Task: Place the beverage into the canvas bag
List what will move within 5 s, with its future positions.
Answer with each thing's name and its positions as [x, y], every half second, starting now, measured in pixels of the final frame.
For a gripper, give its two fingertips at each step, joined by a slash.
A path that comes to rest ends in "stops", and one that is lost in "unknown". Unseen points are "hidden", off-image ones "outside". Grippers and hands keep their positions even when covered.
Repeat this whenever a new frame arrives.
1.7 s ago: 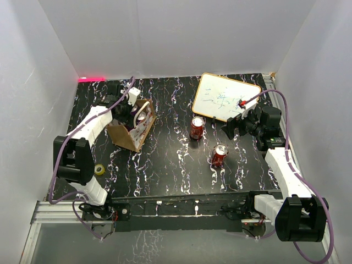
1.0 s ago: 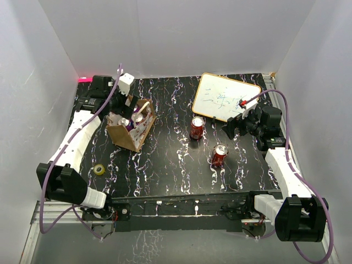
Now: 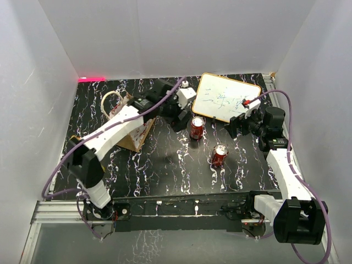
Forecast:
brown canvas bag: [131, 125] [131, 125] [131, 125] [131, 125] [131, 125] [131, 125] [135, 127] [147, 134] [155, 140] [160, 142] [165, 143]
red soda can: [197, 128] [198, 131] [199, 134] stops
purple soda can: hidden hidden hidden [127, 125] [127, 125] [127, 125] [130, 128] [141, 135] [149, 140] [154, 143] [159, 145]
purple soda can: hidden hidden hidden [140, 120] hidden hidden hidden hidden [162, 137] [167, 139] [173, 141]
robot's left gripper: [176, 113]/[187, 127] [190, 120]/[200, 133] [196, 126]/[203, 134] [192, 127]/[200, 141] [150, 97]/[163, 112] [137, 107]/[150, 118] [151, 118]/[153, 120] [169, 128]/[170, 128] [191, 141]/[192, 141] [201, 141]/[203, 144] [187, 133]/[192, 148]
robot's right gripper: [225, 125]/[241, 115] [226, 125]/[242, 115] [226, 126]/[242, 117] [226, 126]/[242, 116] [226, 126]/[243, 116] [227, 126]/[244, 116] [227, 127]/[244, 118] [227, 127]/[244, 118] [226, 129]/[242, 119] [207, 135]/[219, 123] [197, 139]/[206, 127]

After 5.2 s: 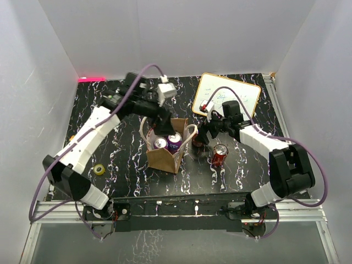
red soda can: [199, 135] [199, 136] [205, 118] [194, 97] [179, 106] [176, 118] [175, 129] [173, 140] [173, 145] stops
robot's left gripper: [170, 119]/[177, 134] [140, 116]/[154, 127] [137, 121]/[150, 132] [135, 110]/[147, 122] [153, 138]/[156, 151] [155, 149]/[156, 158] [156, 156]/[156, 158] [155, 158]/[155, 159] stops
robot's right gripper: [195, 138]/[203, 126] [194, 136]/[200, 127] [200, 125]/[208, 116] [196, 95]/[206, 83] [175, 106]/[181, 94] [172, 119]/[177, 108] [169, 129]/[173, 119] [166, 139]/[168, 129] [165, 146]/[166, 134] [169, 149]/[172, 137] [171, 153]/[174, 141]

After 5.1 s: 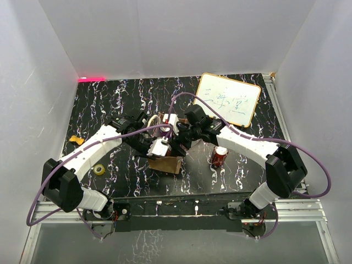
robot's right gripper: [171, 153]/[174, 141] [172, 151]/[176, 139] [172, 150]/[176, 138] [172, 151]/[176, 139] [172, 151]/[177, 137] [172, 150]/[177, 137] [173, 149]/[177, 137] [175, 148]/[179, 136] [175, 149]/[178, 137] [175, 150]/[179, 135] [174, 150]/[176, 134]

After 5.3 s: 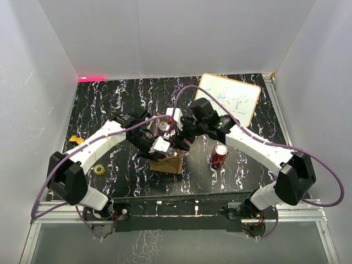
robot's left gripper: [159, 161]/[158, 162] [159, 161]/[159, 162] [159, 161]/[159, 162] [159, 161]/[159, 162] [160, 161]/[159, 162] [159, 161]/[159, 162] [159, 161]/[159, 162] [160, 160]/[158, 164] [165, 143]/[158, 163] [163, 126]/[164, 146] [152, 114]/[158, 131]
robot's right gripper: [173, 146]/[176, 131] [172, 145]/[176, 132] [173, 144]/[177, 133] [178, 138]/[181, 130] [176, 142]/[180, 130] [175, 144]/[180, 131] [174, 146]/[178, 133] [176, 136]/[181, 122] [206, 125]/[215, 110] [216, 151]/[227, 136] [216, 158]/[226, 144]

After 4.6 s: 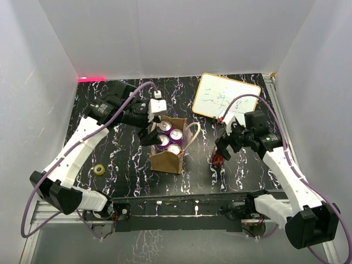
red soda can: [219, 156] [219, 156] [218, 143] [215, 117] [191, 112] [166, 130] [162, 140] [160, 145] [160, 149] stops
robot's left gripper: [160, 122]/[162, 143] [150, 112]/[157, 128] [146, 118]/[155, 132] [150, 126]/[156, 136] [154, 129]/[156, 134] [154, 135]/[156, 138] stops
robot's right gripper: [216, 152]/[227, 137] [217, 157]/[225, 145] [217, 153]/[224, 143] [214, 119]/[223, 106] [191, 113]/[197, 99] [166, 132]/[168, 119] [163, 141]/[164, 128] [162, 146]/[163, 134] [160, 151]/[161, 139] [159, 156]/[160, 143] [159, 158]/[160, 146]

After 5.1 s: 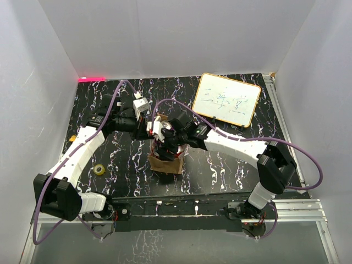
robot's left gripper: [155, 136]/[155, 137] [155, 137]/[155, 137] [154, 137]/[155, 137] [155, 137]/[155, 137] [155, 137]/[155, 137] [155, 137]/[155, 138] [154, 137]/[154, 137] [146, 125]/[149, 130] [104, 101]/[124, 109] [92, 97]/[114, 100] [86, 93]/[109, 95]
robot's right gripper: [159, 159]/[160, 146] [159, 160]/[161, 147] [159, 162]/[161, 146] [159, 162]/[161, 146] [160, 160]/[161, 146] [162, 154]/[164, 139] [181, 124]/[188, 110] [222, 98]/[239, 87] [230, 103]/[251, 94] [228, 105]/[249, 99] [245, 98]/[268, 94]

